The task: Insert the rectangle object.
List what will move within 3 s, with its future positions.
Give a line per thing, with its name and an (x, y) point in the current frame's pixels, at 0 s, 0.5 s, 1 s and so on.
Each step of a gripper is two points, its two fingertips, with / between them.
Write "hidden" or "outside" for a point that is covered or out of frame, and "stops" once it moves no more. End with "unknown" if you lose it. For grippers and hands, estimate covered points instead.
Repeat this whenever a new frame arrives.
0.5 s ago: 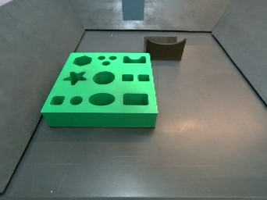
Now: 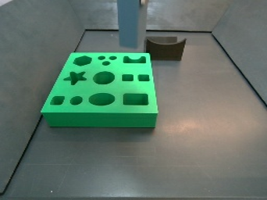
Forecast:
blue rectangular block: (131, 17) (138, 32) (142, 49) (137, 61) (136, 76) (138, 77) (139, 89)
white robot gripper: (143, 5)/(120, 2) (148, 27)/(128, 21) (147, 50)/(133, 40) (136, 65)/(134, 52) (130, 81)/(134, 67) (132, 81)/(136, 67) (134, 92)/(137, 78)

